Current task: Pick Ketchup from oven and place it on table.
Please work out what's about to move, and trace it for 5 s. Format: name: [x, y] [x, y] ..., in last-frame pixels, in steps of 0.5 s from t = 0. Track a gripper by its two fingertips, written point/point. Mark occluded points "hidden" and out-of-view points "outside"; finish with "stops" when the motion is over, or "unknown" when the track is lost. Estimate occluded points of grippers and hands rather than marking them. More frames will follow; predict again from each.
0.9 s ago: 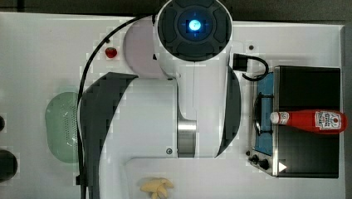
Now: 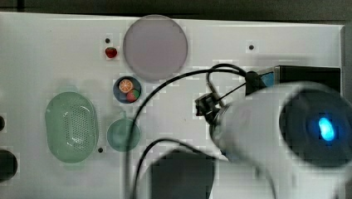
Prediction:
red ketchup bottle: hidden hidden [310, 121] [310, 120] [311, 119] [305, 118] [295, 117] hidden hidden [193, 108] hidden
gripper: [227, 149]/[205, 113] [286, 141]/[277, 107] [332, 132]/[331, 101] [327, 133]/[328, 104] [324, 130]/[325, 102] [324, 128]/[325, 107] [287, 101]/[282, 78] [172, 89]/[157, 72] [185, 107]/[174, 93] [207, 111]/[198, 97] [197, 118]/[185, 100]

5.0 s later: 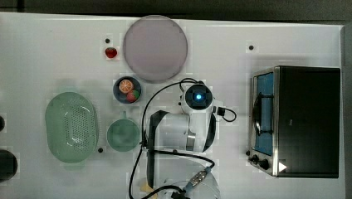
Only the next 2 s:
gripper: [198, 120]/[185, 101] [202, 96]/[188, 73] [201, 79]/[181, 51] [202, 95]/[179, 65] [211, 98]/[188, 65]

